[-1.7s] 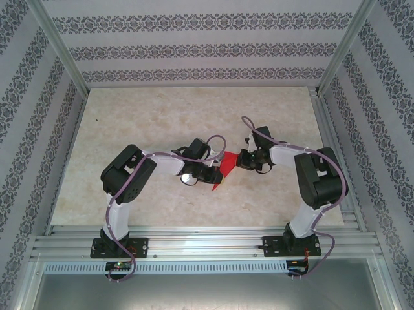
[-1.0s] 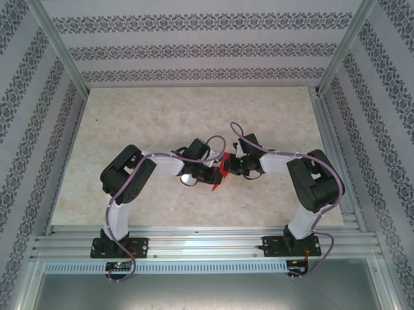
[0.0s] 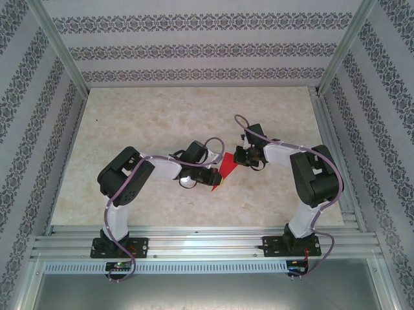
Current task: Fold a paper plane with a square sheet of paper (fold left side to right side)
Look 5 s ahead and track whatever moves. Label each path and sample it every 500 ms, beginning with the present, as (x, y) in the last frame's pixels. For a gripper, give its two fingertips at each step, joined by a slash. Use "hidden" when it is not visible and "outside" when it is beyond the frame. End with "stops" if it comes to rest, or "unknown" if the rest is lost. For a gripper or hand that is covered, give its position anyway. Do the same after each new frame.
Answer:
robot's left gripper: (221, 184)/(221, 184) (217, 187)/(217, 187) (212, 195)/(212, 195) (212, 189)/(213, 189) (224, 187)/(225, 187) stops
robot's right gripper: (236, 160)/(237, 161) (238, 160)/(239, 160) (243, 156)/(244, 157) (235, 158)/(236, 159) (227, 161)/(228, 161) (234, 161)/(235, 161) (232, 163)/(233, 163) (231, 166)/(232, 166) (238, 160)/(239, 160) (241, 153)/(242, 153) (231, 159)/(232, 159)

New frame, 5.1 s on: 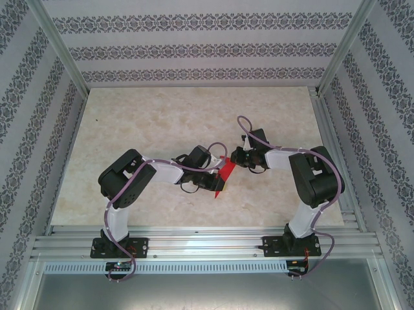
red folded paper: (224, 173) (224, 173) (224, 173) (224, 174) (222, 174) (217, 173) (211, 171) (216, 178) stops
robot's left gripper: (224, 190)/(224, 190) (224, 189)/(224, 190) (224, 189)/(225, 190) (216, 167)/(222, 168) (175, 167)/(186, 166) (170, 167)/(181, 166) (163, 164)/(176, 162) (167, 169)/(179, 167) (189, 172)/(199, 169) (206, 173)/(212, 172) (207, 174)/(208, 174)
robot's right gripper: (231, 159)/(232, 160) (234, 158)/(235, 158) (245, 152)/(247, 153) (243, 150)/(251, 153) (216, 172)/(232, 173) (228, 172)/(228, 172) (213, 166)/(213, 166) (221, 175)/(227, 176) (215, 179)/(224, 179) (214, 181)/(224, 182) (212, 184)/(221, 185)

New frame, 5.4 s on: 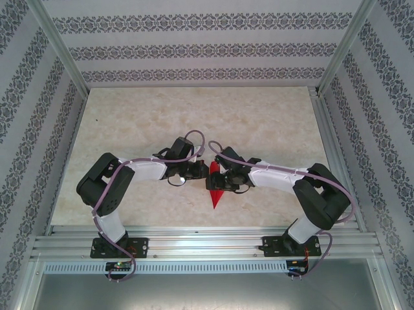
red folded paper: (216, 181) (216, 181) (214, 183) (215, 171) (215, 169) (215, 170) (216, 170) (211, 168) (211, 169) (216, 161) (225, 142)
robot's left gripper: (209, 175)/(209, 175) (207, 176)/(207, 176) (202, 180)/(205, 180) (179, 162)/(191, 162) (172, 172)/(185, 171) (170, 173)/(183, 172) (168, 172)/(182, 171) (169, 173)/(182, 172) (168, 173)/(182, 172) (168, 173)/(182, 172) (161, 173)/(180, 172)
robot's right gripper: (208, 187)/(219, 188) (217, 189)/(222, 189) (216, 192)/(218, 192) (215, 171)/(218, 170) (217, 178)/(220, 177) (219, 179)/(220, 178) (218, 179)/(221, 179) (212, 175)/(219, 174) (212, 175)/(218, 174) (216, 173)/(216, 173) (228, 144)/(228, 144)

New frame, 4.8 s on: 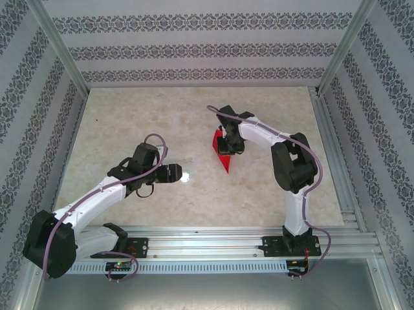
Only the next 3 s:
red folded paper: (223, 149) (230, 133) (230, 134) (234, 133) stops
robot's left gripper: (166, 173)/(180, 172) (156, 173)/(177, 172) (156, 174)/(176, 173) (152, 172)/(174, 171) (127, 155)/(152, 151) (104, 157)/(130, 152) (116, 156)/(140, 155)
robot's right gripper: (223, 156)/(224, 156) (231, 138)/(231, 138) (230, 139)/(234, 139) (230, 134)/(238, 133) (252, 141)/(270, 141) (276, 153)/(299, 158) (273, 139)/(295, 141)

